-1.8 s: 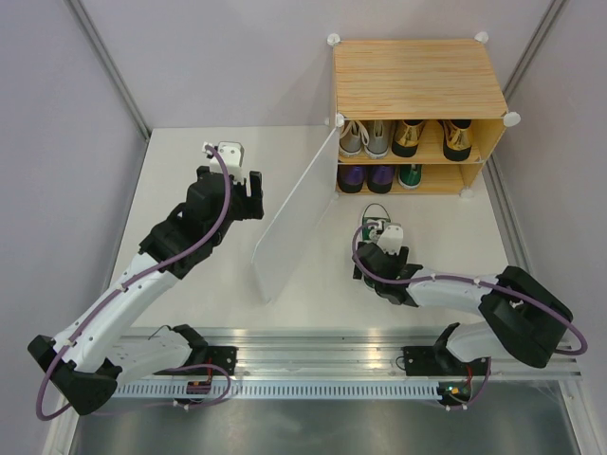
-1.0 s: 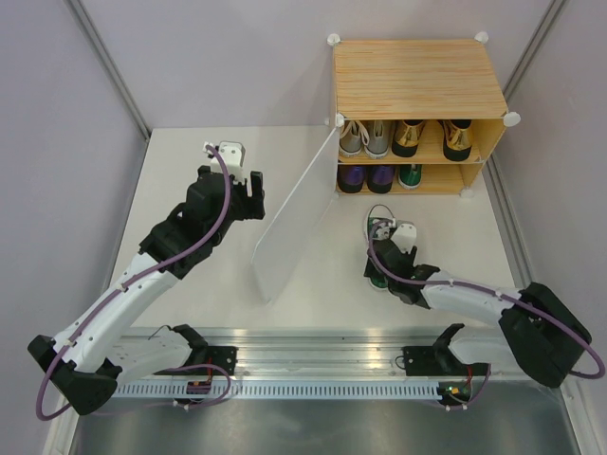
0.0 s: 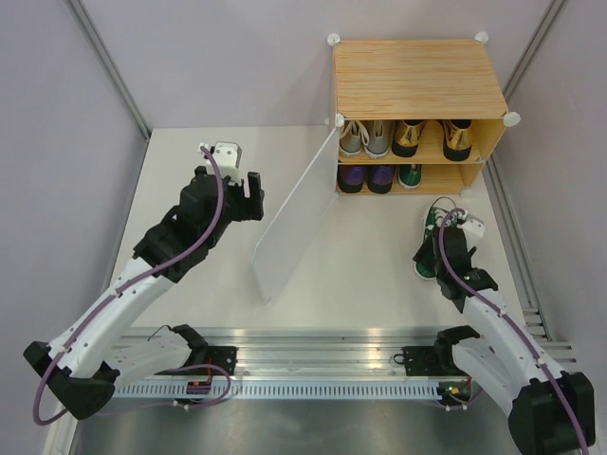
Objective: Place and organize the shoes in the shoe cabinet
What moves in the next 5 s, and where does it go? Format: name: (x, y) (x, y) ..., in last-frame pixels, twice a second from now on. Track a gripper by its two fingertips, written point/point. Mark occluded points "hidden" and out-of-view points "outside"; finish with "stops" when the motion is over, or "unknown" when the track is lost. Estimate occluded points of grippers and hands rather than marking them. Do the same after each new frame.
green sneaker: (434, 238) (436, 217) (438, 197) (439, 186) hidden hidden hidden (445, 173) (445, 173) (444, 172) (442, 169)
robot's right gripper: (421, 250)/(441, 261) (428, 224)/(449, 233) (428, 212)/(449, 218) (430, 193)/(451, 197) (438, 184)/(458, 188) (436, 181)/(457, 183) (436, 177)/(465, 182) (440, 175)/(469, 183) (452, 202)/(454, 203) (447, 219)/(449, 219) (444, 209)/(444, 209)

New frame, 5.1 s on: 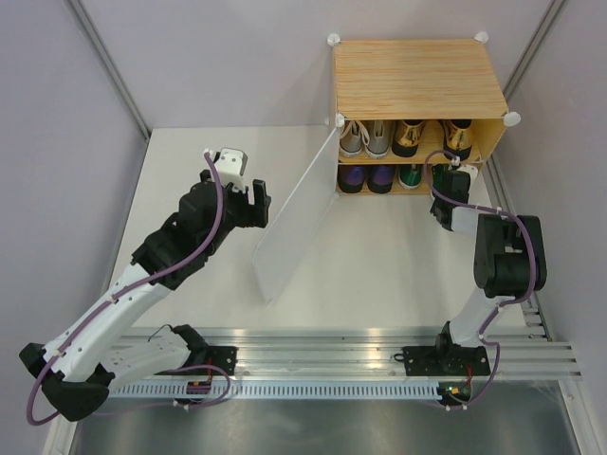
white cabinet door: (296, 218) (296, 218) (296, 218) (296, 218) (296, 218) (296, 218) (296, 218) (309, 222) (348, 202) (399, 169) (416, 158)
robot's left gripper: (238, 191)/(269, 197) (238, 191)/(269, 197) (238, 191)/(269, 197) (238, 191)/(270, 198) (238, 191)/(269, 198) (232, 190)/(264, 195) (193, 185)/(226, 183) (197, 193)/(222, 190) (322, 220)/(349, 237) (251, 192)/(285, 199) (207, 211)/(241, 212)
robot's right gripper: (444, 208)/(444, 209) (447, 199)/(448, 199) (446, 198)/(446, 198) (445, 197)/(446, 197) (439, 186)/(455, 192) (444, 197)/(459, 204) (470, 166)/(488, 174) (483, 172)/(506, 180) (496, 171)/(521, 179) (474, 179)/(493, 187) (440, 170)/(452, 176)

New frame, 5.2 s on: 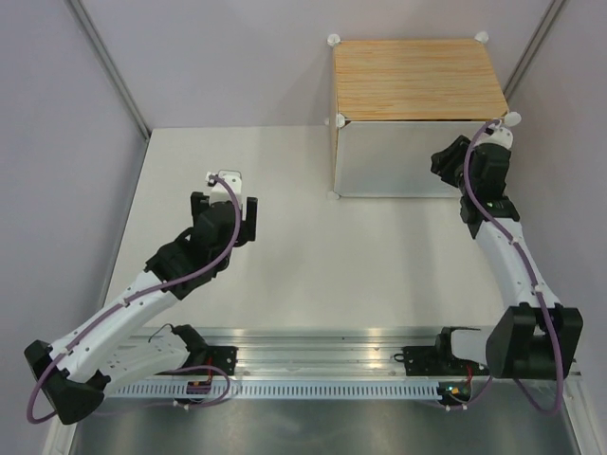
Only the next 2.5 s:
robot's left gripper: (213, 211)/(247, 214) (217, 211)/(251, 215) (216, 210)/(250, 214) (206, 213)/(242, 215) (187, 227)/(223, 226) (189, 227)/(226, 226)
robot's right gripper: (435, 156)/(449, 163) (430, 136)/(446, 143) (410, 141)/(429, 148) (369, 207)/(404, 205) (397, 213)/(433, 217) (395, 217)/(431, 222)

